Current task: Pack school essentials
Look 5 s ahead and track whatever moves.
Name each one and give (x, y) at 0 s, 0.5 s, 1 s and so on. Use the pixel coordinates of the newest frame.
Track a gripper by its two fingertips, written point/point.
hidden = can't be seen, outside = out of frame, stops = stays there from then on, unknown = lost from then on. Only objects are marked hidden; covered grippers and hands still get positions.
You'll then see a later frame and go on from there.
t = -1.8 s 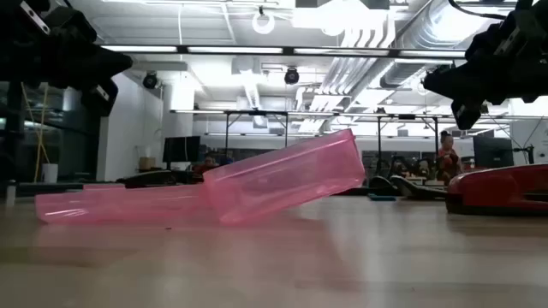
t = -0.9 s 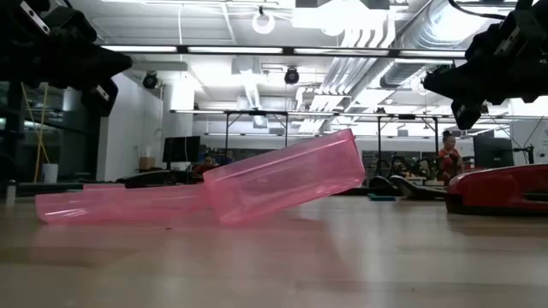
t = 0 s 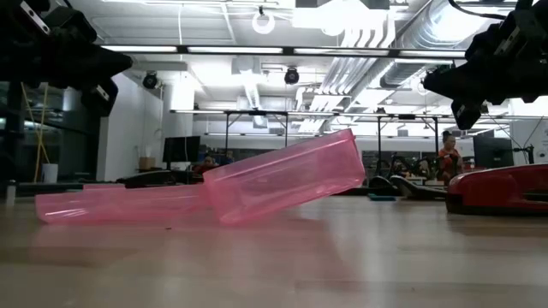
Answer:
yellow marker: hidden hidden hidden hidden hidden hidden hidden hidden (185, 137) (210, 71) (235, 5)
robot's left gripper: (129, 62)/(128, 62) (129, 62)/(128, 62) (132, 40)/(132, 40) (170, 20)/(170, 20) (184, 88)/(185, 87) (147, 166)/(160, 166) (145, 194)/(157, 195) (145, 202)/(148, 203) (184, 156)/(184, 156) (243, 18)/(243, 18) outside

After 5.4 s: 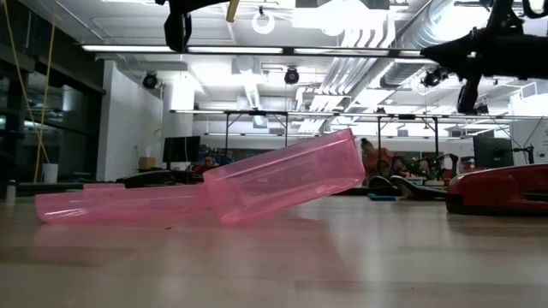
yellow marker: (234, 3) (227, 1) hidden hidden (258, 116) (242, 167) (236, 177) (234, 199) (232, 212) stops
robot's left gripper: outside outside outside outside (274, 138)/(274, 138) (245, 174)/(246, 173) (240, 178)/(252, 168) (252, 51)/(259, 31) outside outside outside
robot's right gripper: (419, 53)/(419, 53) outside outside outside outside outside outside outside outside stops

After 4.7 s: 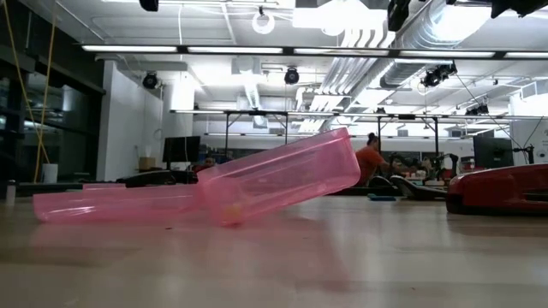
green-handled scissors: hidden hidden hidden hidden hidden (104, 186) (158, 94) (214, 4) (232, 18) (250, 31) (252, 75)
robot's left gripper: outside (184, 42)/(189, 31) (102, 158)/(115, 155) (96, 184)/(108, 184) (85, 200)/(96, 202) (88, 195)/(89, 195) (189, 77)/(189, 77) outside outside outside (261, 110)/(261, 110)

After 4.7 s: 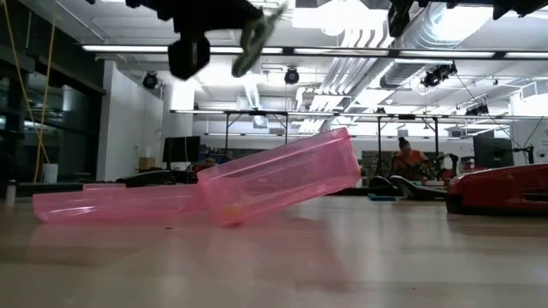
translucent pink pencil box: (215, 186) (223, 186) (233, 186) (252, 188) (256, 188) (261, 188) (267, 187) stops
yellow marker: (232, 212) (240, 213) (249, 213) (268, 212) (271, 212) (273, 211) (275, 209) stops
green-handled scissors: (258, 37) (248, 101) (248, 147) (287, 119) (295, 139) (307, 167) (320, 194) (329, 210) stops
robot's left gripper: (261, 27)/(261, 27) (258, 124)/(258, 124) (272, 129)/(272, 129) (312, 84)/(312, 84) (317, 121)/(317, 121) (311, 129)/(318, 118) (314, 94)/(325, 66) outside outside outside outside
robot's right gripper: outside outside outside outside outside outside outside outside outside outside (357, 10)/(357, 22)

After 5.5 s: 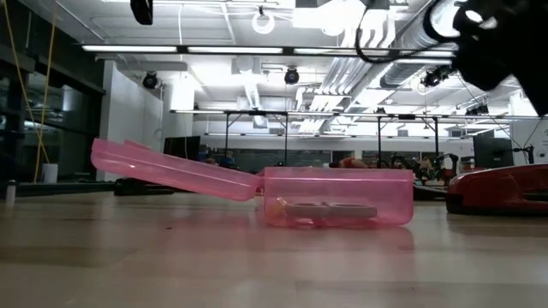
pink pencil: hidden hidden hidden hidden (415, 74) (319, 52) (314, 61) (309, 70) (296, 154) (299, 174) (285, 204)
robot's right gripper: outside outside outside (504, 174)/(504, 174) (350, 48)/(350, 48) (317, 17)/(317, 17) (320, 8)/(320, 8) (298, 42)/(298, 42) (284, 134)/(284, 134) (286, 151)/(288, 154) (288, 106)/(299, 130)

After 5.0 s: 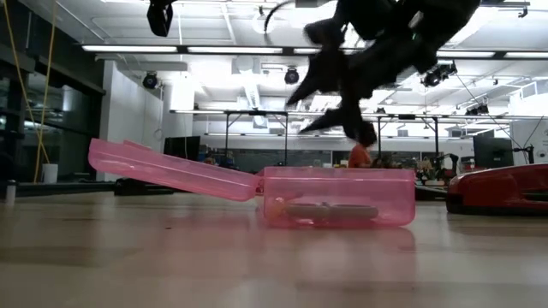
robot's right gripper: (288, 106)/(299, 130) (339, 15)/(342, 33) outside/(341, 6) outside/(341, 6) (340, 18)/(344, 37) (359, 127)/(376, 137) (381, 178)/(402, 184) (370, 192)/(388, 197) (374, 198)/(392, 200) (383, 200)/(393, 201) (386, 195)/(393, 196)

